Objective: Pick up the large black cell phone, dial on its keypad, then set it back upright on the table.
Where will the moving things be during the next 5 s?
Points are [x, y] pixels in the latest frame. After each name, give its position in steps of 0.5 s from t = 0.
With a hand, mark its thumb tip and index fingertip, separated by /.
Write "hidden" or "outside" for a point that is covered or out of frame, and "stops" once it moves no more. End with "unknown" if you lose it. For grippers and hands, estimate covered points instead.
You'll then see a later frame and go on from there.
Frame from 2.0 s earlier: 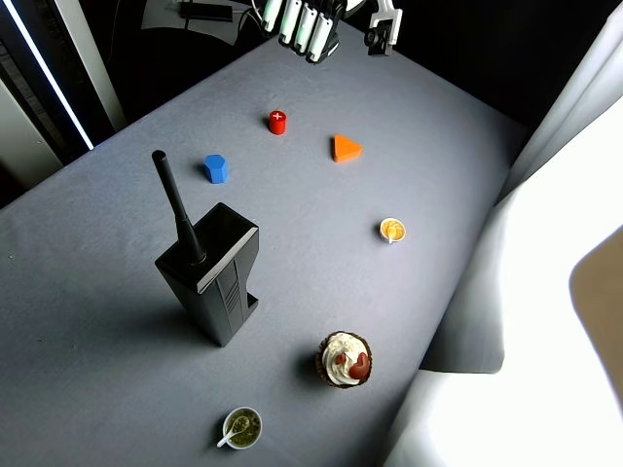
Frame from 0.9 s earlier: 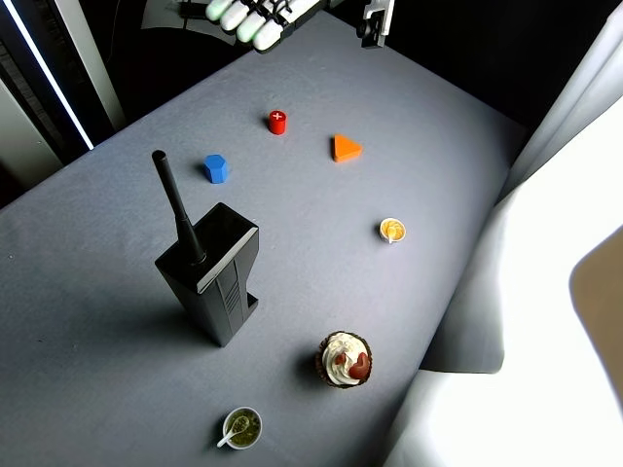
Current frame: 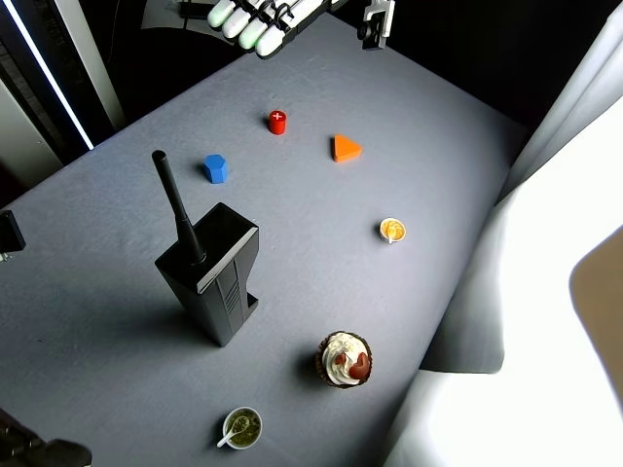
large black cell phone: [211, 269] [211, 269] [211, 269] [211, 269] [211, 269] [211, 269] [211, 269] [212, 252] [213, 235] [210, 212] [192, 163]
left robot hand: outside [21, 217]/[102, 463] [104, 222]/[134, 438] [139, 211]/[185, 390] [156, 202]/[209, 370] [169, 213]/[226, 372] [188, 214]/[244, 361] [193, 203]/[245, 310] [199, 191]/[245, 258] [194, 167]/[236, 200] [148, 91]/[189, 117]
right robot hand: [257, 3]/[210, 23] [260, 4]/[213, 28] [267, 8]/[223, 39] [267, 8]/[221, 37] [266, 8]/[220, 36] [264, 7]/[218, 34] [262, 6]/[216, 31] [262, 6]/[216, 31] [261, 6]/[215, 32] [263, 6]/[218, 33] [271, 9]/[232, 38]

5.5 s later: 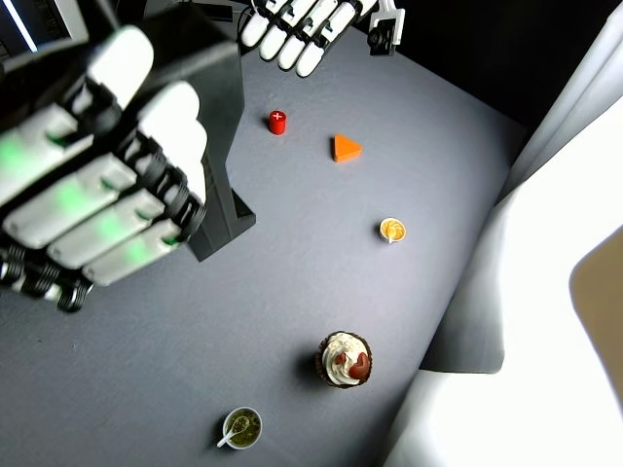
large black cell phone: [175, 115] [179, 106] [181, 100] [180, 97] [179, 96] [178, 95] [176, 95] [178, 111] [180, 109] [186, 152] [191, 195]
left robot hand: [102, 15]/[142, 34] [93, 8]/[145, 1] [99, 7]/[158, 0] [99, 6]/[158, 0] [99, 5]/[159, 0] [99, 5]/[160, 0] [97, 5]/[158, 0] [103, 14]/[158, 4] [109, 12]/[162, 4] [128, 66]/[174, 67] [147, 120]/[186, 130]
right robot hand: [279, 12]/[245, 44] [306, 40]/[281, 86] [319, 74]/[292, 115] [306, 93]/[270, 129] [290, 101]/[253, 142] [275, 109]/[236, 154] [287, 107]/[250, 148] [328, 109]/[303, 151] [269, 120]/[232, 161] [277, 82]/[241, 115] [285, 45]/[250, 69]

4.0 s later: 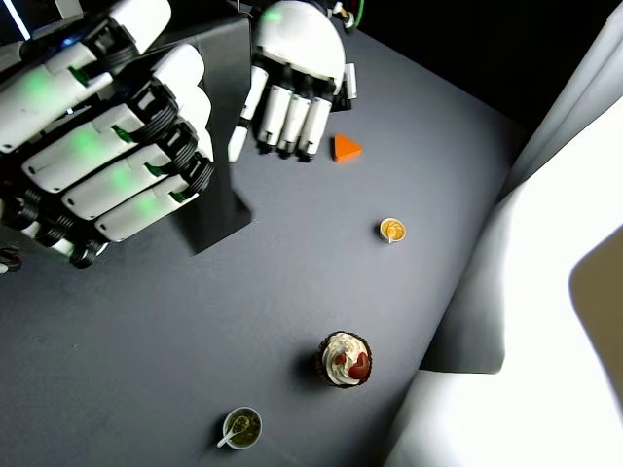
large black cell phone: [180, 109] [186, 152] [191, 195] [197, 237] [199, 247] [201, 257] stops
left robot hand: [109, 12]/[162, 4] [128, 66]/[174, 67] [147, 120]/[186, 130] [166, 174]/[198, 194] [173, 191]/[202, 212] [180, 208]/[207, 230] [182, 207]/[209, 227] [180, 206]/[208, 227] [180, 206]/[205, 227] [179, 206]/[202, 227] [179, 209]/[210, 237]
right robot hand: [269, 120]/[232, 161] [277, 82]/[241, 115] [285, 45]/[250, 69] [293, 8]/[259, 23] [297, 11]/[283, 40] [302, 15]/[308, 57] [273, 19]/[272, 64] [261, 19]/[258, 64] [252, 15]/[242, 55] [244, 9]/[225, 44] [238, 4]/[214, 36]

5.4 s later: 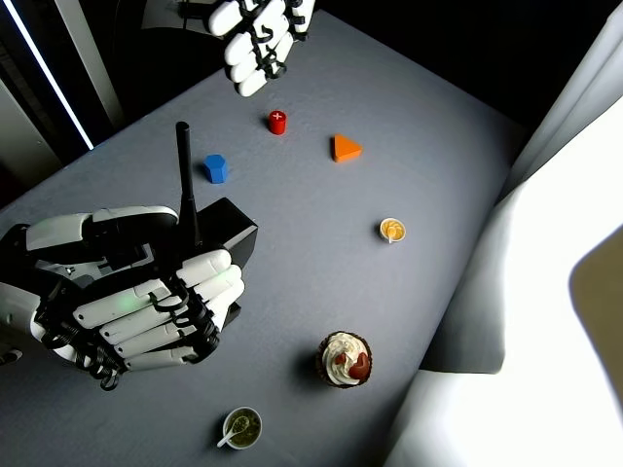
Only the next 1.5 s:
large black cell phone: [202, 259] [187, 266] [179, 270] [178, 271]
left robot hand: [178, 215]/[230, 256] [134, 170]/[209, 323] [59, 151]/[172, 402] [3, 151]/[144, 454]
right robot hand: [236, 2]/[212, 33] [224, 1]/[198, 28] [219, 0]/[191, 26] [218, 0]/[191, 27]

